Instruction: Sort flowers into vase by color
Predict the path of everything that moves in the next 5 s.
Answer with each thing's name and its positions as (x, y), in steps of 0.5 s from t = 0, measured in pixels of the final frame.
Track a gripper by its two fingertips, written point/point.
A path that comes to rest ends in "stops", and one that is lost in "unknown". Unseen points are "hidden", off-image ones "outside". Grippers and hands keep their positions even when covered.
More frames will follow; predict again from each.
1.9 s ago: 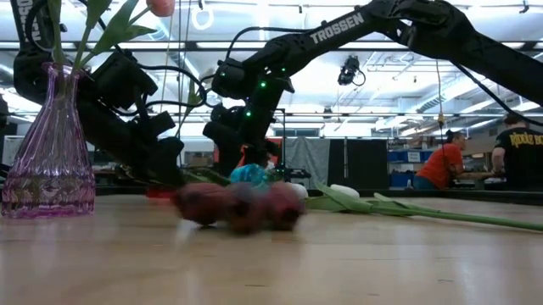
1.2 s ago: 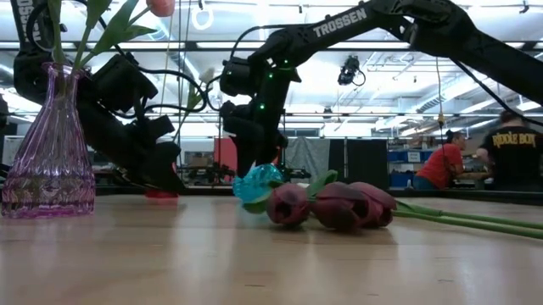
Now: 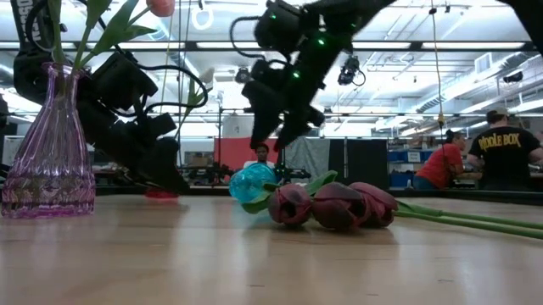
blue glass vase: (253, 184) (255, 184) (249, 184) (242, 185) (238, 185) (242, 185) (238, 186) (284, 186) (334, 186) (351, 186) (351, 186)
dark red tulip: (280, 202) (280, 202) (278, 203) (276, 204) (275, 204) (275, 204) (275, 204) (292, 204) (300, 204) stops
dark red tulip: (333, 203) (333, 203) (332, 204) (330, 204) (329, 204) (329, 204) (329, 204) (350, 205) (359, 205) stops
robot's left gripper: (181, 191)/(189, 191) (185, 187)/(192, 187) (185, 187)/(193, 187) (187, 179)/(196, 179) (186, 183)/(194, 183) stops
robot's right gripper: (253, 148)/(276, 151) (256, 170)/(278, 169) (257, 176)/(271, 176) (236, 151)/(258, 152) (233, 179)/(255, 176) (237, 173)/(259, 169) (238, 185)/(258, 180) (242, 183)/(253, 180) (240, 165)/(249, 163) (321, 154)/(335, 148) (340, 164)/(348, 158)

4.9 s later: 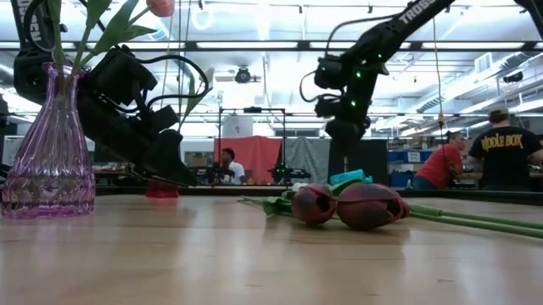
blue glass vase: (351, 186) (351, 186) (351, 186) (348, 186) (347, 186) (342, 185) (343, 184) (350, 179) (406, 172) (421, 176) (424, 177)
robot's right gripper: (337, 163)/(345, 156) (342, 165)/(350, 160) (355, 186)/(361, 180) (360, 194)/(364, 188) (354, 191)/(363, 184) (350, 188)/(356, 183) (348, 186)/(351, 183) (362, 172)/(364, 170) (400, 147)/(402, 148) (404, 143)/(407, 146) (373, 139)/(376, 142)

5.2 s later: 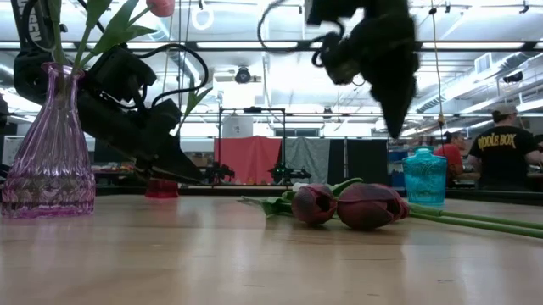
white tulip: (411, 209) (411, 209) (411, 209) (387, 176) (324, 93) (283, 50) (256, 33) (241, 22) (237, 20) (211, 22) (179, 34)
robot's left gripper: (198, 182)/(202, 178) (205, 170)/(209, 166) (205, 170)/(209, 166) (209, 149)/(213, 145) (184, 121)/(187, 115) (201, 107)/(204, 102) (214, 76)/(217, 70) (232, 69)/(237, 65) (244, 64)/(244, 63) (211, 60)/(211, 60) (176, 82)/(176, 82)
robot's right gripper: (393, 132)/(396, 137) (437, 187)/(445, 191) (452, 231)/(457, 226) (425, 185)/(426, 185) (352, 95)/(353, 95) (250, 70)/(250, 70) (234, 41)/(234, 41) (238, 34)/(238, 34) (238, 33)/(239, 34) (240, 48)/(244, 53) (272, 64)/(275, 68)

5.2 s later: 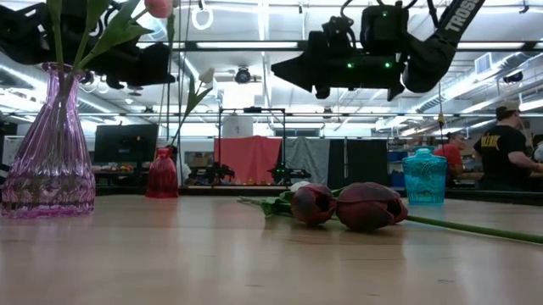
dark red tulip: (300, 204) (300, 204) (300, 204) (300, 204) (300, 204) (300, 204) (300, 204) (300, 204) (292, 206) (282, 208) (282, 208)
dark red tulip: (361, 203) (361, 203) (361, 203) (361, 203) (361, 203) (361, 203) (361, 203) (360, 203) (355, 183) (341, 149) (323, 131)
white tulip: (171, 40) (179, 55) (183, 72) (178, 93) (190, 101) stops
robot's left gripper: (173, 80)/(174, 80) (175, 89)/(175, 89) (177, 116)/(177, 116) (163, 133)/(174, 134) (158, 119)/(167, 119) (164, 108)/(170, 107) (161, 124)/(167, 121) (161, 125)/(166, 122) (167, 122)/(169, 117) (191, 111)/(193, 109) (232, 94)/(231, 105)
robot's right gripper: (271, 69)/(274, 73) (268, 65)/(271, 70) (267, 67)/(271, 71) (268, 95)/(272, 100) (289, 146)/(293, 151) (318, 146)/(322, 154) (319, 159)/(323, 168) (338, 207)/(342, 210) (351, 211)/(352, 211) (350, 124)/(351, 125) (340, 123)/(340, 124)

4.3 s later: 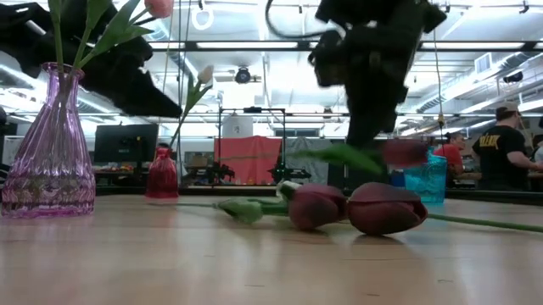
dark red tulip: (349, 156) (330, 138) (312, 120) (299, 104) (294, 91) (290, 77) (283, 60) (274, 40) (272, 36) (273, 36) (291, 37)
robot's left gripper: (179, 115)/(181, 112) (216, 102)/(216, 108) (243, 97)/(240, 114) (257, 90)/(255, 108) (260, 102)/(260, 106) (261, 103)/(261, 104) (259, 77)/(259, 77) (269, 44)/(269, 43) (270, 42)/(270, 42) (272, 46)/(271, 46) (271, 59)/(272, 54)
robot's right gripper: (351, 155)/(351, 156) (344, 115)/(344, 116) (315, 112)/(316, 113) (305, 105)/(306, 107) (300, 102)/(301, 104) (299, 59)/(301, 73) (325, 37)/(327, 49) (287, 49)/(289, 59) (275, 15)/(279, 25) (277, 9)/(280, 15) (280, 21)/(280, 22)

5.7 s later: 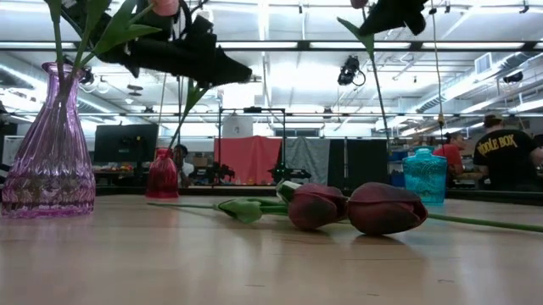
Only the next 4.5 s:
blue glass vase: (424, 177) (431, 177) (438, 177) (445, 177) (481, 181) (517, 185) (500, 185) (483, 186) (480, 186) (491, 187)
dark red tulip: (371, 50) (381, 53) (391, 55) (400, 58) (405, 74) (410, 90) (384, 95) (359, 100) (363, 120) (384, 173)
robot's left gripper: (246, 77)/(250, 72) (228, 67)/(232, 62) (213, 58)/(216, 51) (206, 61)/(209, 55) (199, 91)/(200, 82) (197, 97)/(198, 89) (198, 94)/(198, 85) (199, 94)/(199, 84) (197, 98)/(198, 89) (196, 100)/(197, 91)
robot's right gripper: (359, 35)/(360, 36) (375, 28)/(376, 29) (385, 38)/(386, 38) (387, 47)/(388, 48) (406, 78)/(407, 79) (395, 85)/(397, 86) (382, 72)/(383, 73) (355, 83)/(356, 84) (349, 100)/(355, 111) (425, 129)/(432, 139)

